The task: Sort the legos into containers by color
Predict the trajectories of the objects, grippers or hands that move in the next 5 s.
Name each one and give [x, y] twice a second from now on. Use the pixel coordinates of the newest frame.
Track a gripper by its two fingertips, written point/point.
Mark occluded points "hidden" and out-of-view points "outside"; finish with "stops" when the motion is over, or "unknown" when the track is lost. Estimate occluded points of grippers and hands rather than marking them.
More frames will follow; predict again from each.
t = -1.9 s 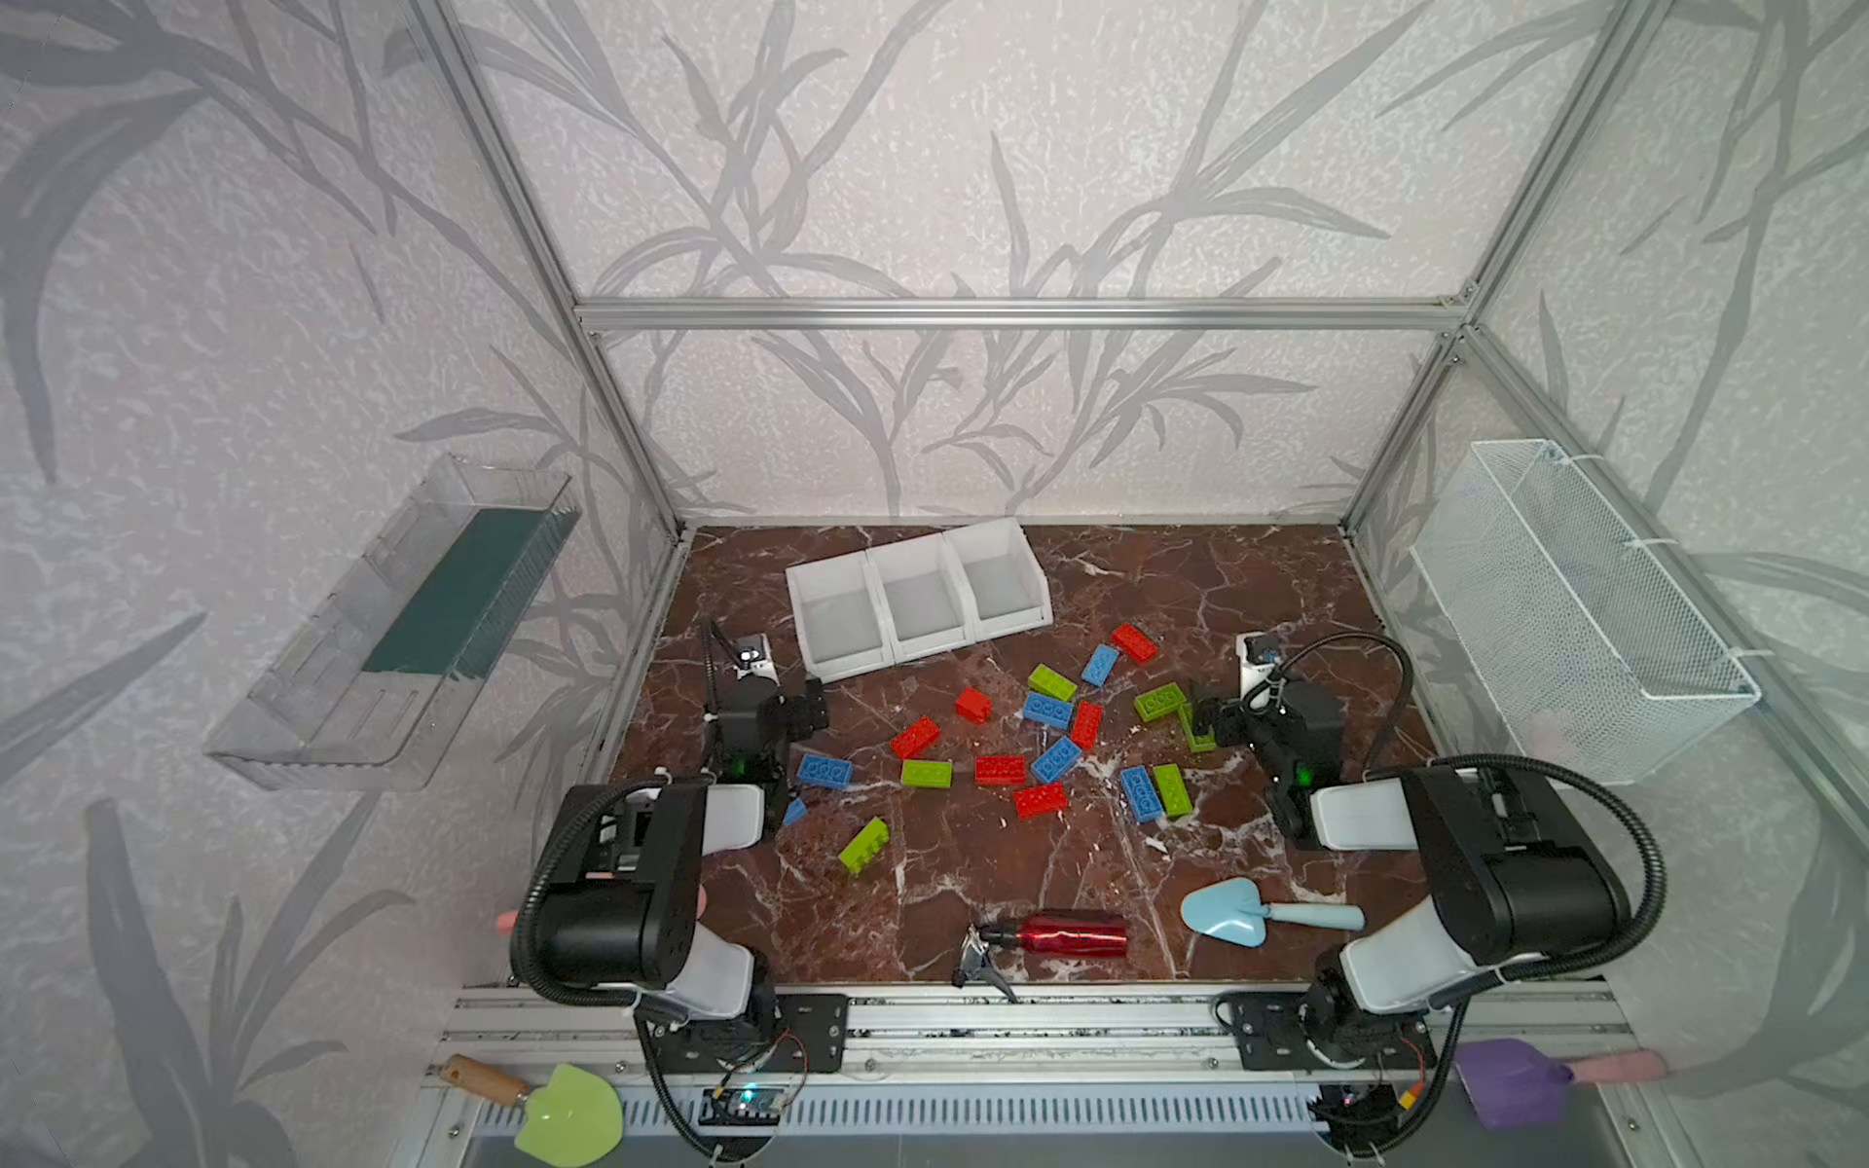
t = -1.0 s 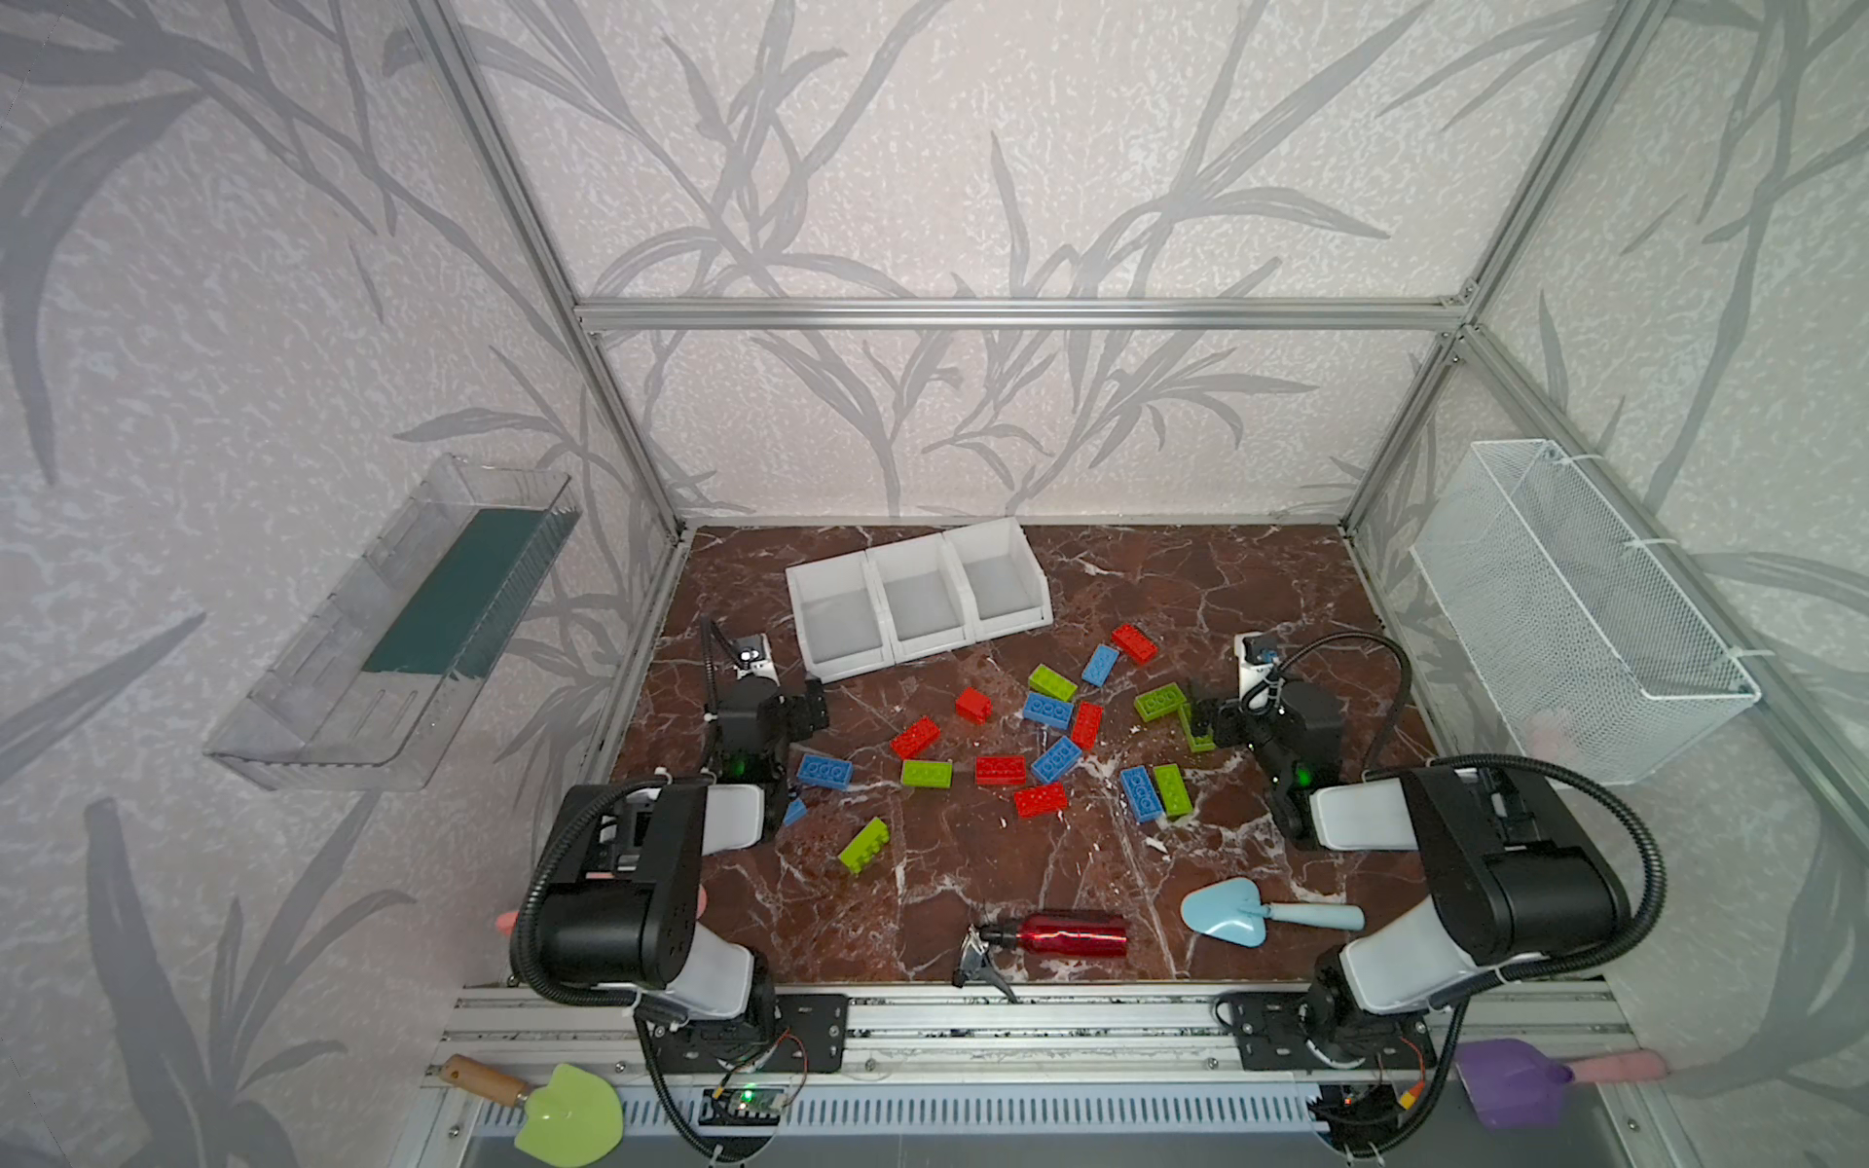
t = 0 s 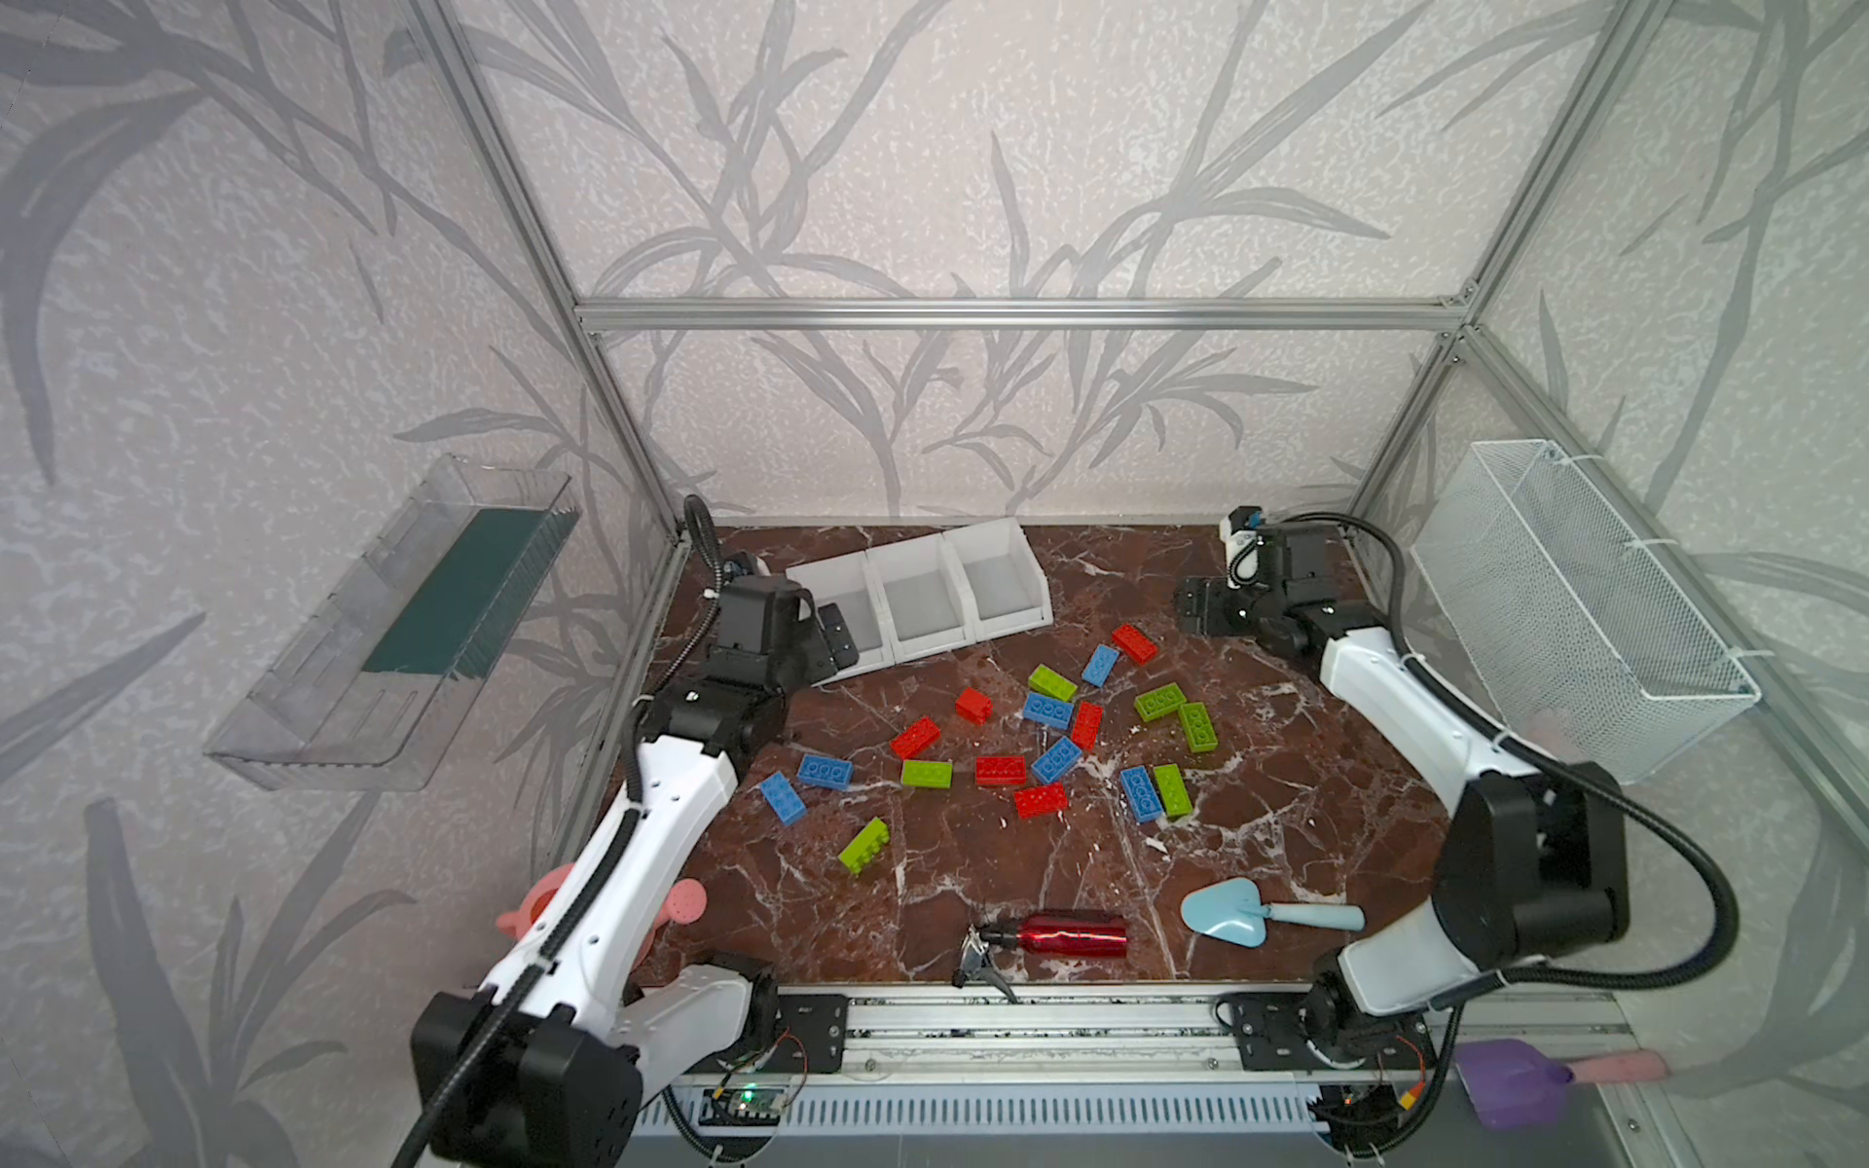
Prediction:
red lego brick: [1133, 639] [1133, 639] [1134, 642] [1136, 645] [1119, 626] [1034, 529] [1005, 540] [990, 575] stops
robot's left gripper: [757, 652]/[831, 622] [770, 751]/[849, 731] [778, 765]/[856, 748] [778, 765]/[856, 749] [778, 764]/[856, 748] [772, 762]/[850, 746] [768, 762]/[848, 745] [784, 769]/[862, 753] [820, 765]/[892, 755] [857, 762]/[918, 762] [876, 755]/[933, 760]
robot's right gripper: [1173, 596]/[1235, 597] [1134, 660]/[1184, 651] [1120, 653]/[1162, 640] [1124, 643]/[1147, 634] [1114, 644]/[1133, 638] [1028, 527]/[1048, 523] [995, 535]/[1013, 536] [978, 527]/[1022, 530] [1026, 544]/[1087, 540] [1091, 684]/[1150, 678] [1100, 703]/[1159, 695]

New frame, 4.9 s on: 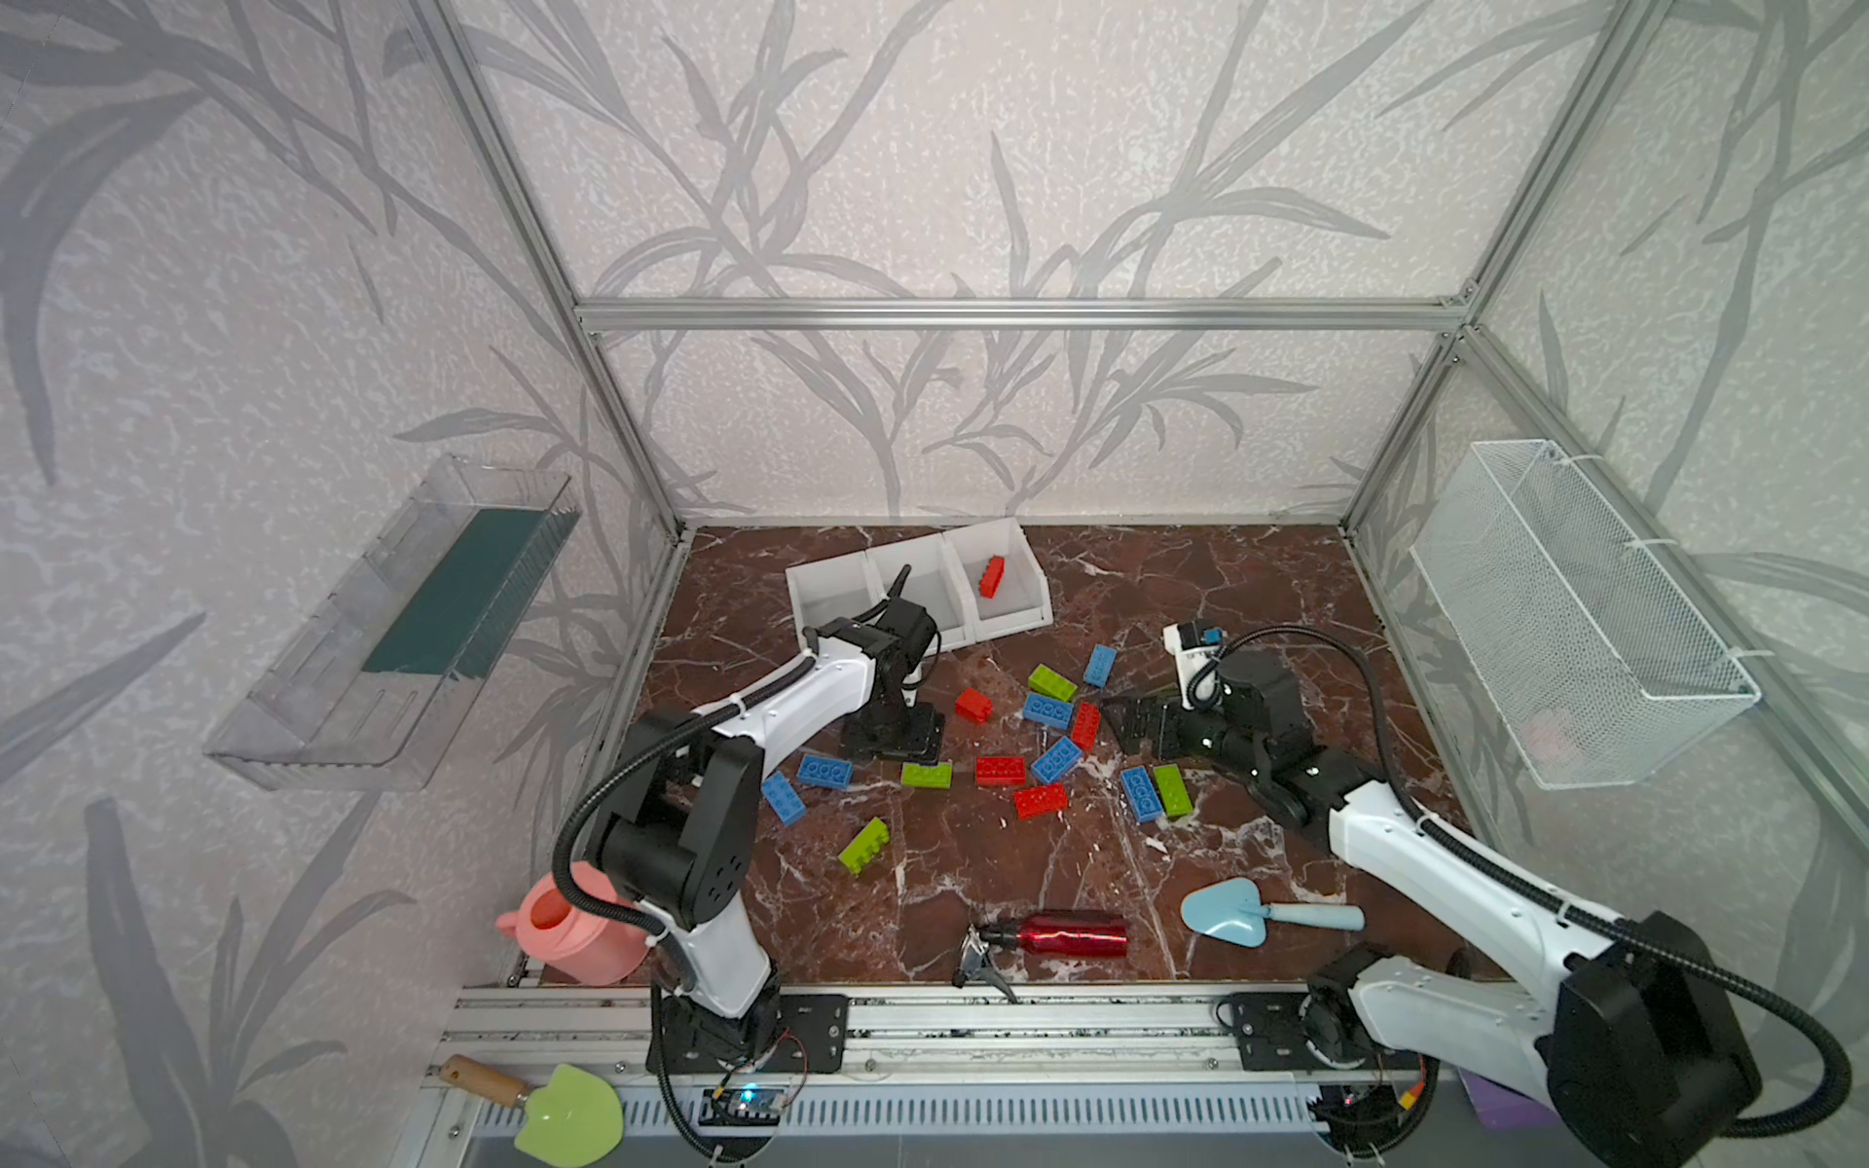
red lego brick: [914, 736] [914, 736] [911, 739] [926, 695] [946, 642] [986, 571] stops
robot's left gripper: [875, 758]/[930, 762] [885, 742]/[941, 746] [896, 740]/[928, 742] [902, 739]/[922, 741] [937, 625]/[958, 625] [983, 553]/[1003, 552] [986, 549]/[1007, 544] [979, 551]/[1019, 541] [939, 543]/[991, 532] [854, 699]/[913, 690] [814, 740]/[875, 732]
robot's right gripper: [1100, 704]/[1159, 696] [1100, 708]/[1159, 700] [1097, 711]/[1154, 703] [1095, 712]/[1151, 705] [1097, 717]/[1152, 709] [1104, 740]/[1161, 731] [1103, 760]/[1163, 747] [1103, 758]/[1164, 740] [1091, 751]/[1151, 730] [1007, 738]/[1066, 711] [963, 717]/[1013, 681]

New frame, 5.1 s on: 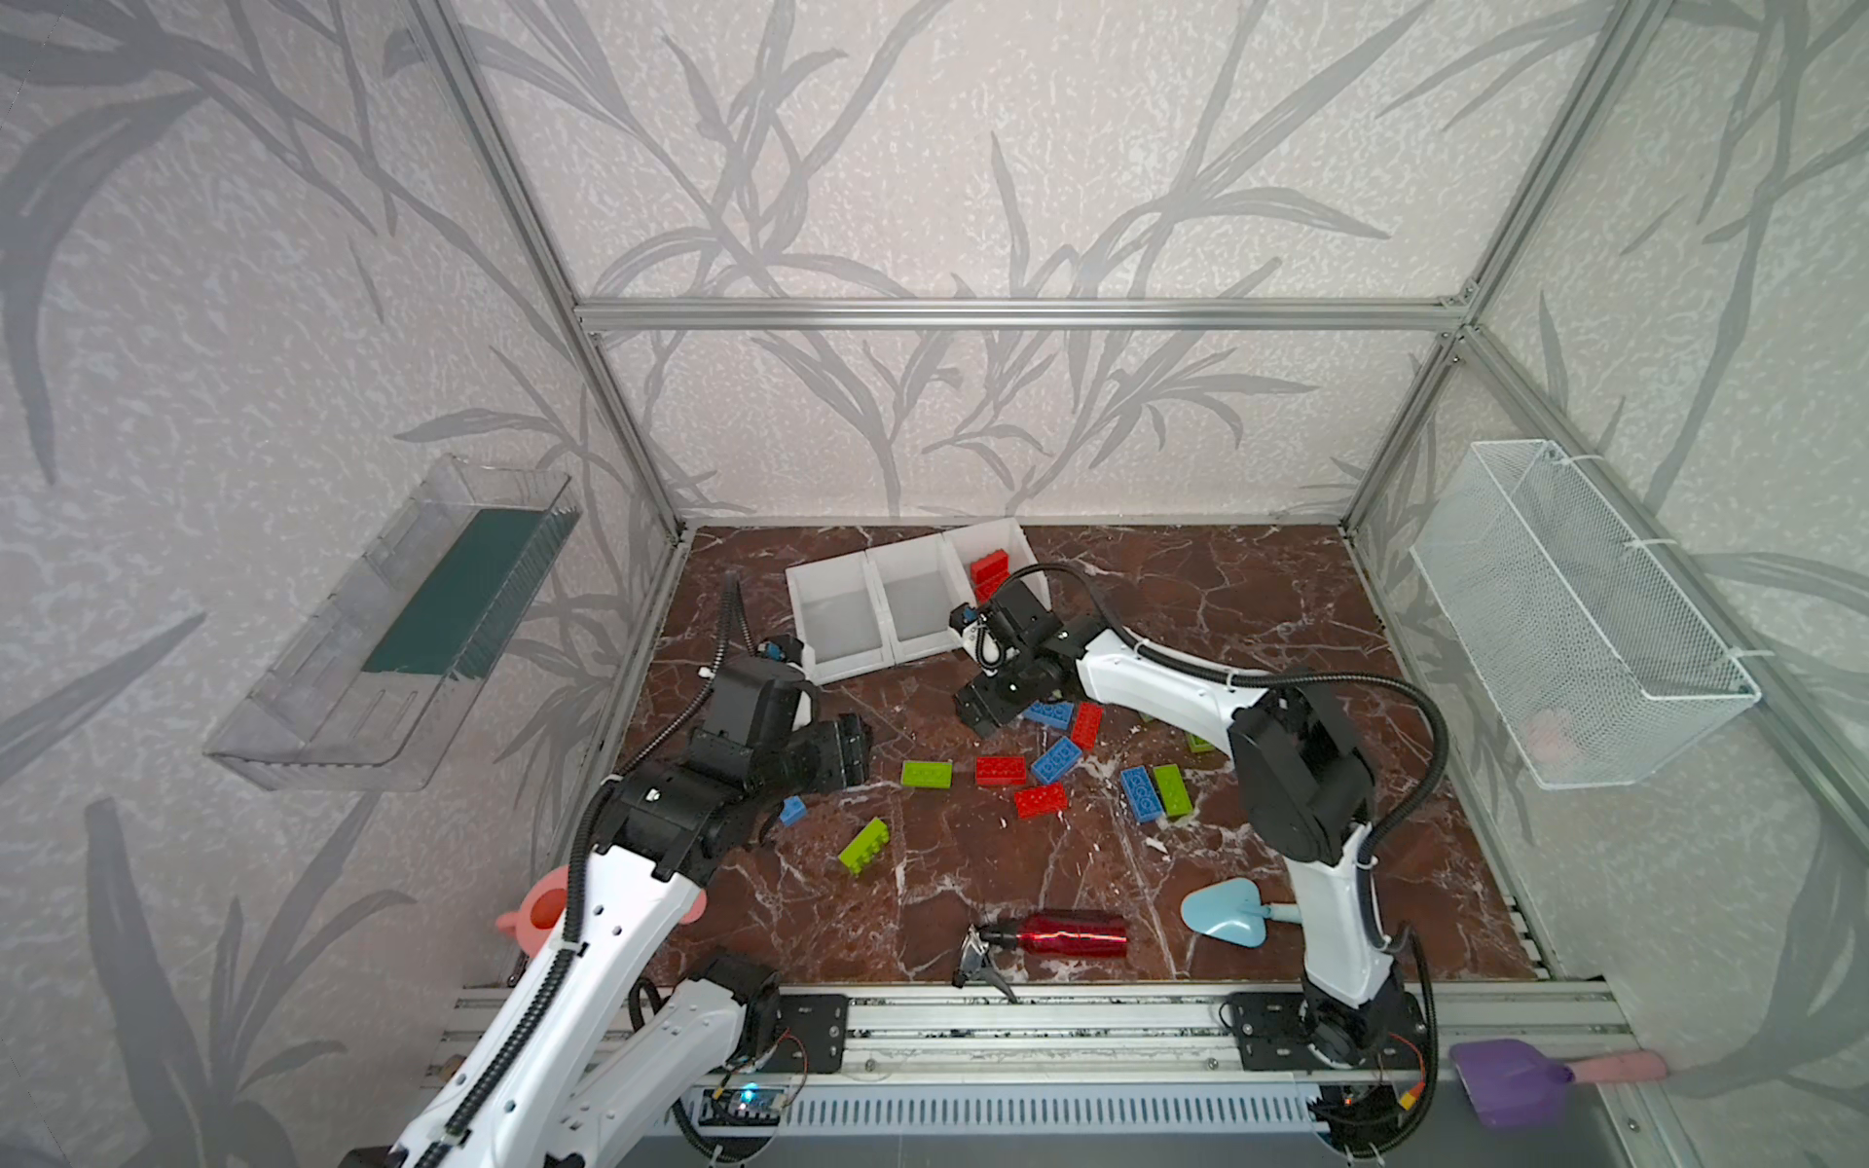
small red lego brick: [972, 704] [972, 704] [974, 696] [981, 657] [983, 572] [1000, 576] [1010, 602] stops
robot's left gripper: [809, 742]/[871, 734] [802, 754]/[864, 748] [802, 753]/[863, 748] [803, 749]/[865, 745] [768, 747]/[849, 735] [760, 747]/[842, 734] [759, 749]/[842, 738] [818, 736]/[896, 734] [903, 752]/[978, 760] [956, 762]/[1025, 765] [973, 772]/[1026, 775]
robot's right gripper: [959, 717]/[1004, 683] [965, 725]/[996, 697] [967, 715]/[981, 702] [980, 672]/[996, 661] [994, 552]/[1012, 547] [983, 564]/[1013, 560] [978, 553]/[1028, 546] [1041, 578]/[1104, 564] [1149, 687]/[1220, 690] [1170, 704]/[1242, 713] [1170, 703]/[1241, 712]

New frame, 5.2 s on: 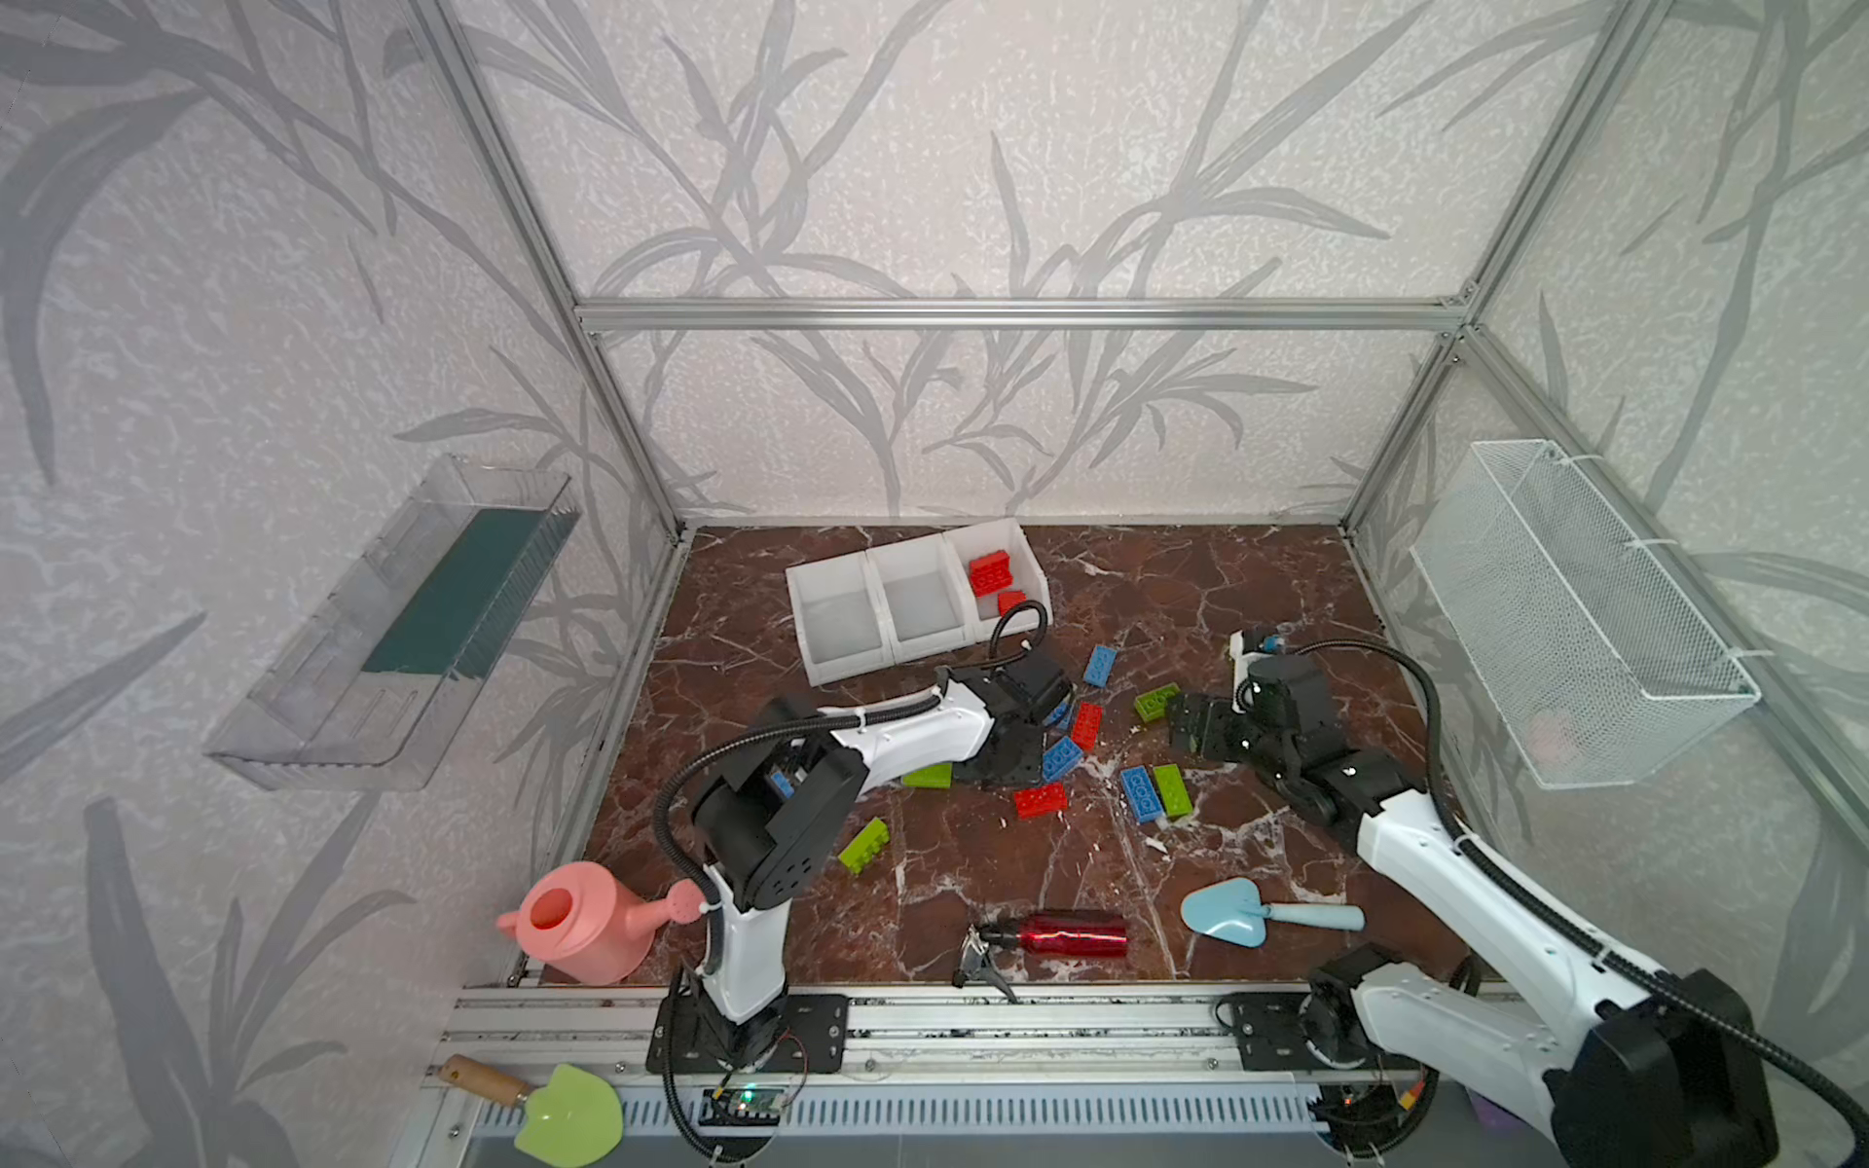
red lego brick: [1040, 797] [1040, 797] [1040, 797] [1040, 797] [1040, 797] hidden hidden hidden hidden hidden [984, 564]
robot's left gripper: [981, 771]/[1025, 773] [997, 704]/[1041, 707] [979, 573]/[1021, 570] [976, 574]/[1014, 569] [969, 567]/[1024, 560] [897, 577]/[964, 564] [824, 673]/[895, 658] [811, 714]/[884, 700] [803, 717]/[876, 703] [787, 773]/[865, 750] [767, 797]/[846, 768]
robot's right gripper: [1169, 704]/[1241, 713] [1164, 707]/[1235, 715] [1167, 723]/[1237, 729] [1154, 752]/[1225, 751] [1096, 794]/[1166, 774] [1028, 815]/[1097, 788] [999, 816]/[1069, 792] [1010, 820]/[1064, 799] [1010, 800]/[1055, 784] [982, 639]/[1025, 632] [948, 559]/[986, 557]

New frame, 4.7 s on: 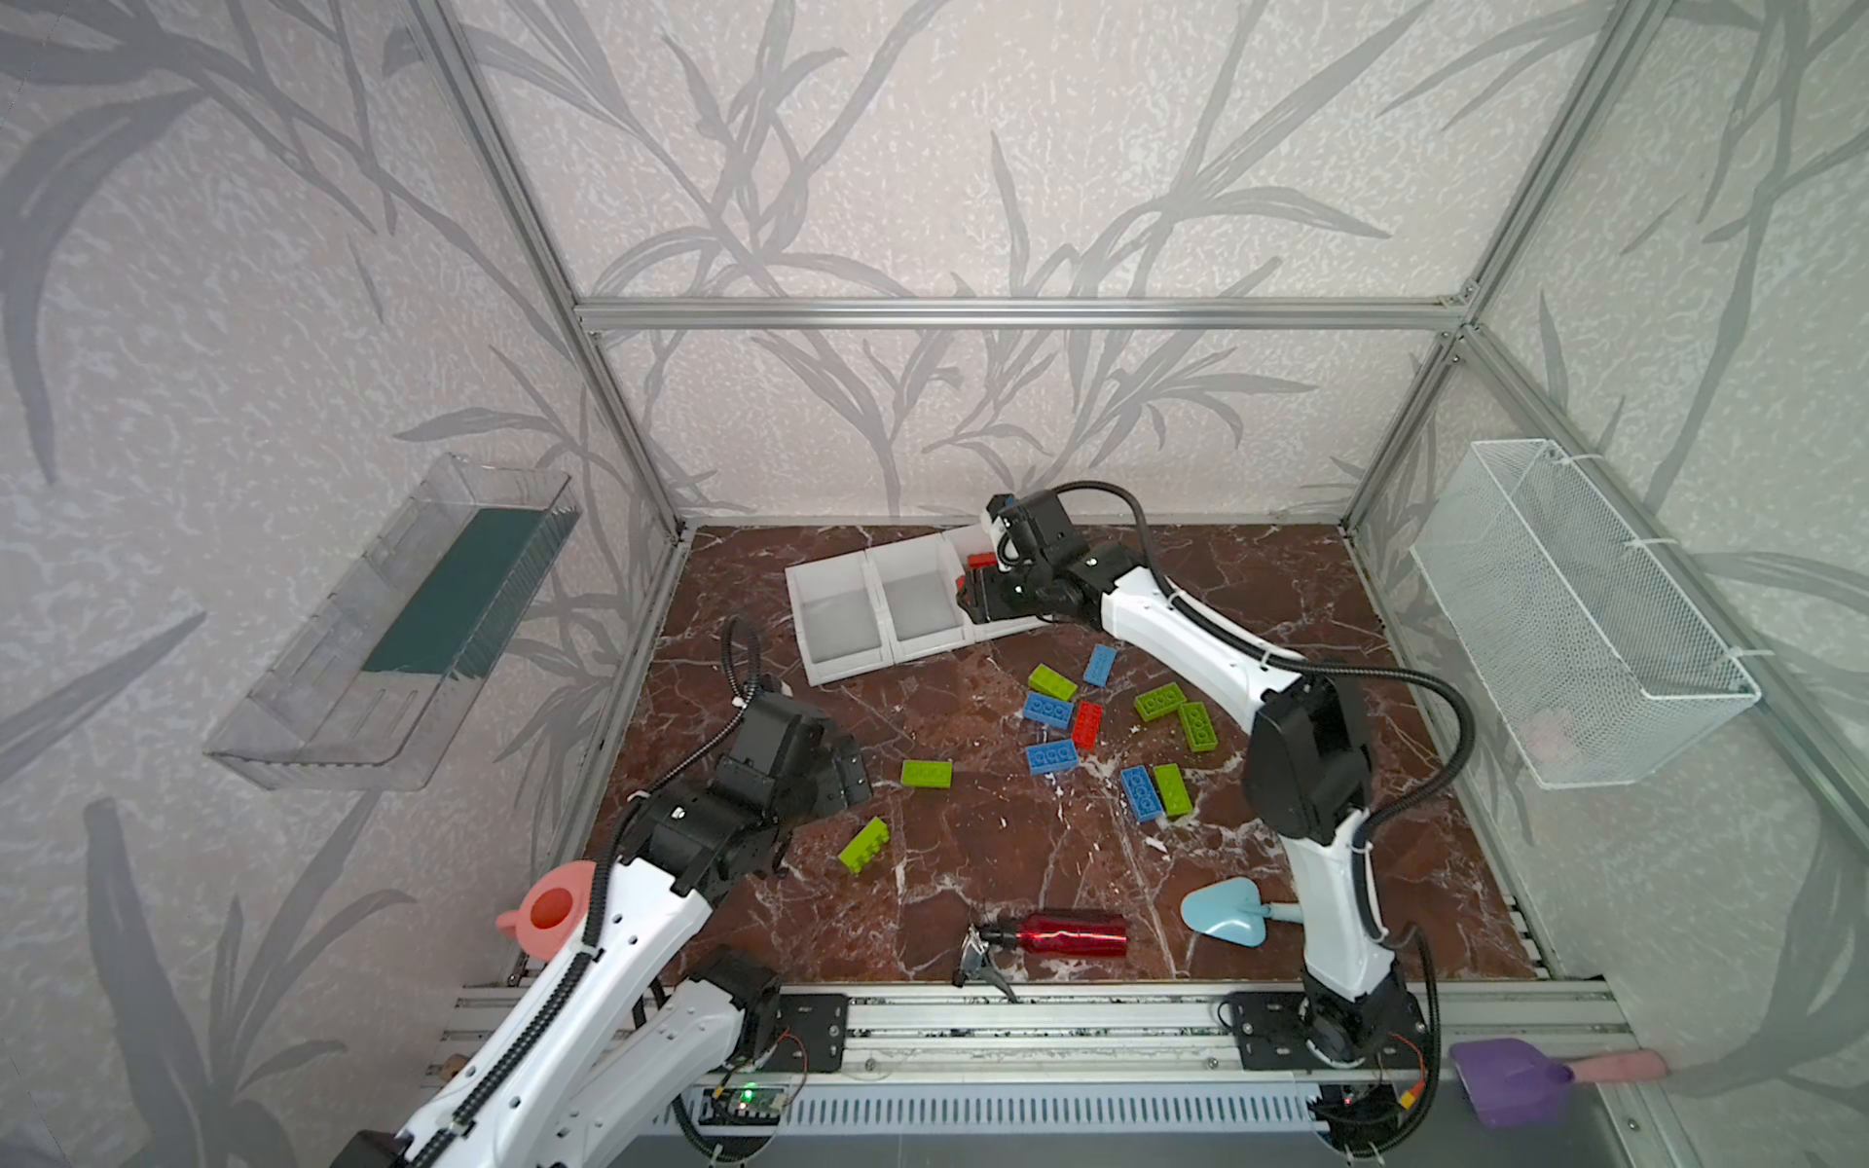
red lego brick: [1086, 724] [1086, 724] [1086, 724] [1086, 724] [1086, 724] [1086, 724] [1086, 725] [1086, 727] [1069, 687] [1029, 599] [1014, 584]
robot's left gripper: [781, 787]/[859, 760] [765, 800]/[843, 770] [785, 794]/[864, 773] [878, 737]/[938, 734] [998, 709]/[1046, 714] [1078, 702]/[1114, 709] [1079, 716]/[1119, 724] [1085, 725]/[1107, 730] [1091, 683]/[1112, 688] [1015, 581]/[1037, 582] [992, 550]/[1016, 547]
robot's right gripper: [961, 598]/[1002, 592] [953, 551]/[991, 553] [953, 553]/[1006, 555] [1037, 541]/[1097, 544] [1197, 650]/[1259, 673] [1218, 725]/[1282, 749] [1217, 744]/[1283, 765] [1218, 749]/[1284, 769] [1208, 749]/[1271, 768] [1180, 754]/[1241, 770] [1164, 755]/[1225, 767]

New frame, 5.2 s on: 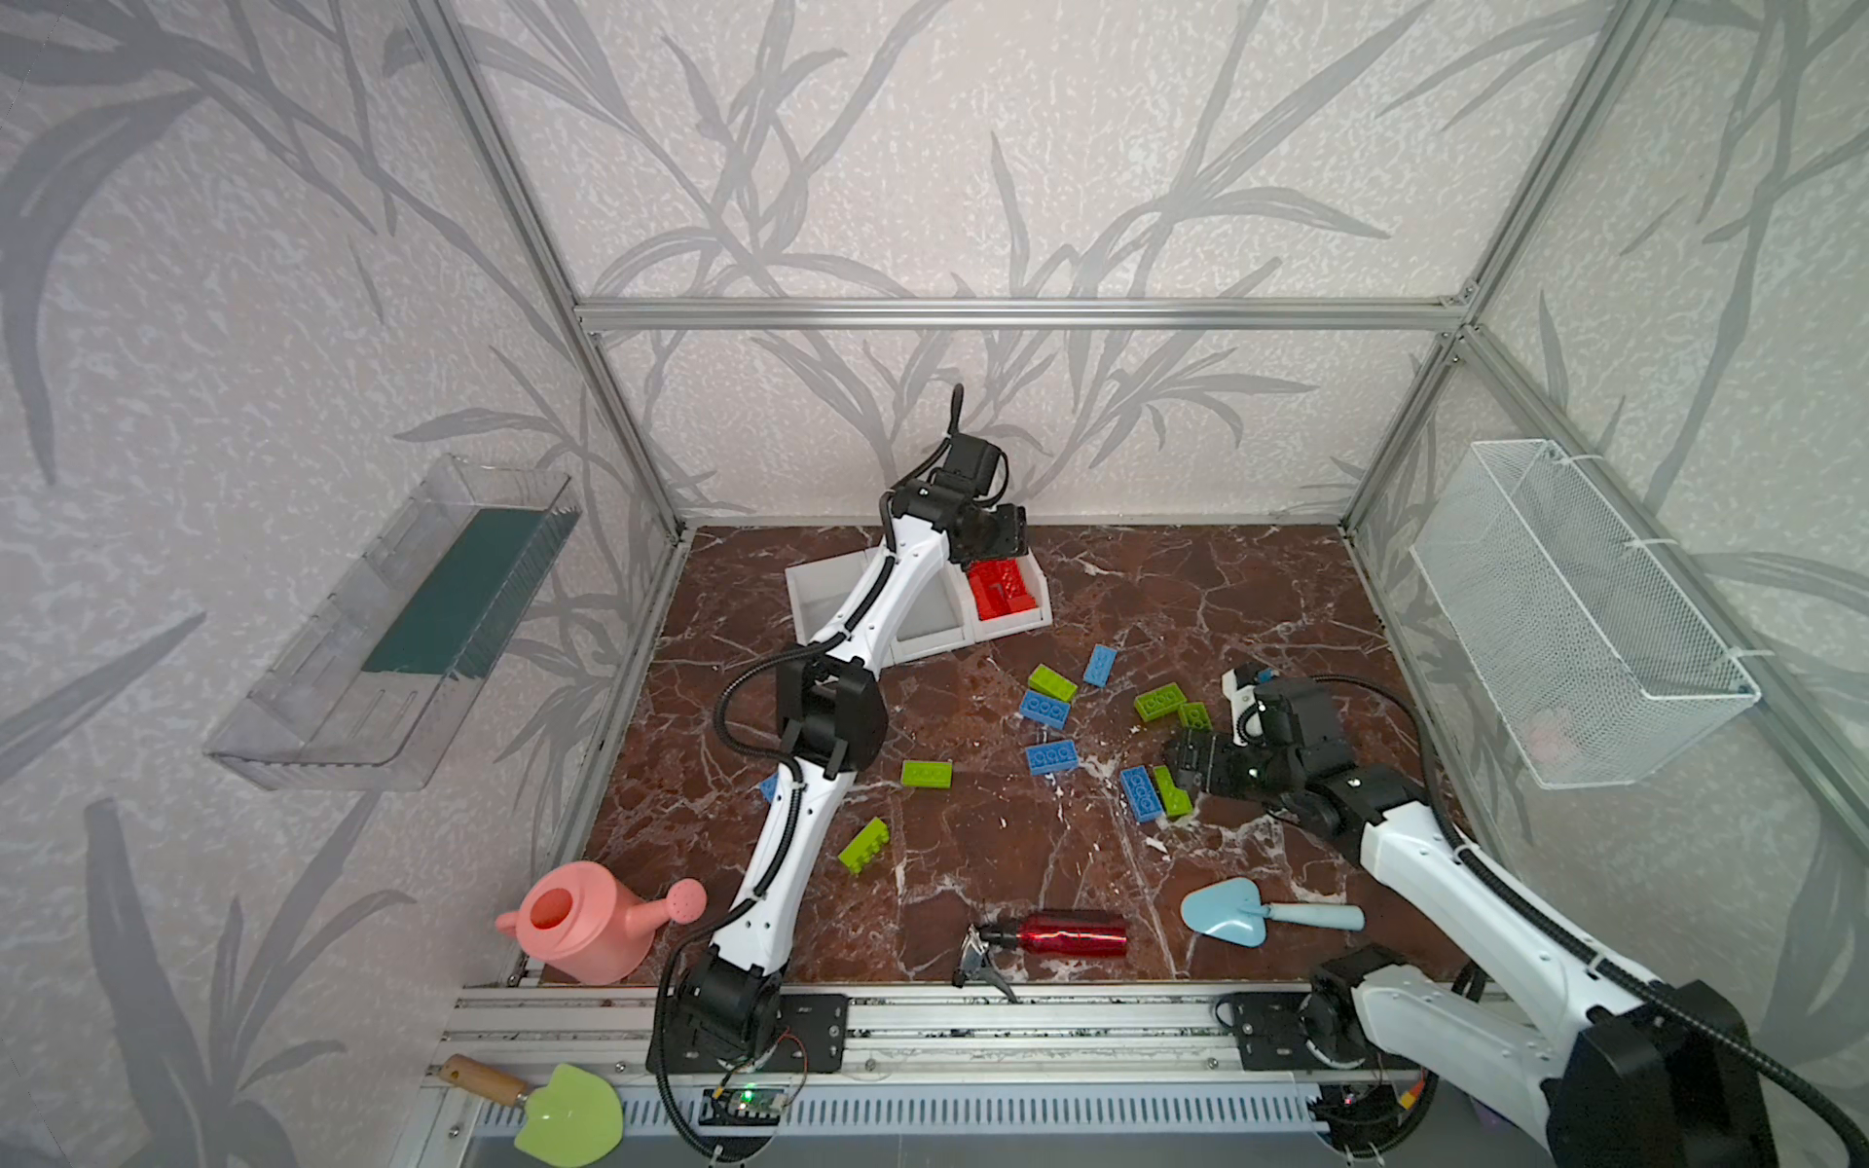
green lego brick: [1171, 788] [1171, 788] [1171, 788] [1171, 788] [1143, 736] [1063, 650] [975, 619] [919, 610] stops
robot's left gripper: [988, 545]/[1030, 540] [973, 535]/[1024, 529] [956, 597]/[1010, 591] [929, 633]/[983, 624] [898, 690]/[954, 680] [841, 731]/[916, 714] [819, 779]/[893, 762] [814, 833]/[883, 810] [835, 851]/[900, 831] [852, 853]/[894, 841] [867, 840]/[885, 835]
robot's right gripper: [1161, 752]/[1223, 763] [1166, 795]/[1214, 796] [1160, 787]/[1212, 788] [1158, 796]/[1198, 795] [1140, 762]/[1163, 761] [1039, 634]/[1059, 633] [926, 559]/[945, 557] [908, 586]/[939, 581] [907, 574]/[948, 566] [951, 597]/[994, 586] [1029, 651]/[1073, 640]

